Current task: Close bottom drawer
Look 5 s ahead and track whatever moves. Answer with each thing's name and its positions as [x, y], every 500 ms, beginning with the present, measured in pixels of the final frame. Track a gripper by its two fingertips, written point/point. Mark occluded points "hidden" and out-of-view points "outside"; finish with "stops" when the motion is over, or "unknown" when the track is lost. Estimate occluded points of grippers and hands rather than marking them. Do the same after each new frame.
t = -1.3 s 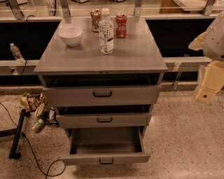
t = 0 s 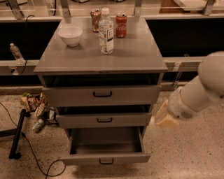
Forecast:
robot gripper with yellow fingers: [156, 124]/[155, 118] [150, 130]/[149, 125] [148, 132]/[147, 127] [144, 136]/[143, 132] [142, 142]/[141, 137] [141, 151]/[141, 147] [140, 155]/[139, 151] [138, 157]/[138, 153] [137, 160]/[136, 157] [136, 163]/[135, 160] [135, 164]/[134, 160]

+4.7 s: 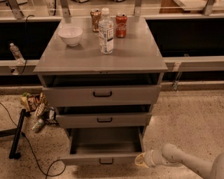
grey drawer with black handle: [106, 147] [106, 146] [106, 146] [106, 144] [106, 141] [106, 139] [106, 136] [106, 134] stops
robot gripper with yellow fingers: [136, 164]/[135, 160] [134, 163]/[133, 160] [132, 163]/[132, 159] [131, 161]/[130, 157] [129, 156]/[128, 153] [127, 151]/[127, 148] [126, 147]/[126, 144] [126, 144]/[125, 141] [126, 144]/[125, 141] [130, 149]/[130, 145] [138, 155]/[139, 150]

